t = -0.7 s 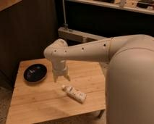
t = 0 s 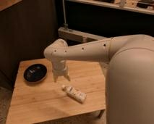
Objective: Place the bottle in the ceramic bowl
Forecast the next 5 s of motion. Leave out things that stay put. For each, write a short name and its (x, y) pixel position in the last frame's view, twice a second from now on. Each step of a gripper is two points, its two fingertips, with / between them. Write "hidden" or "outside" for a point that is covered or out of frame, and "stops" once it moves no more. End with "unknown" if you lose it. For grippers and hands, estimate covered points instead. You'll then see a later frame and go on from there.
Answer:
robot's right gripper: (55, 80)/(70, 79) (55, 80)/(70, 79) (55, 80)/(70, 79) (55, 80)/(70, 79) (54, 81)/(69, 78) (54, 83)/(66, 74) (56, 84)/(66, 75) (63, 88)/(72, 78) (68, 93)/(76, 82) (69, 96)/(76, 85) (68, 97)/(75, 86)

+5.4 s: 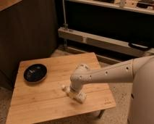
white plastic bottle: (75, 94) (75, 94) (75, 94) (71, 90) (60, 77) (46, 67) (38, 67) (38, 68) (39, 70) (39, 73) (40, 72)
robot's right gripper: (69, 97)/(76, 86) (71, 98)/(78, 87) (72, 97)/(78, 89) (70, 90)/(71, 88) (60, 77)/(60, 76) (48, 68)/(49, 67) (37, 69)/(40, 65) (35, 73)/(43, 63) stops

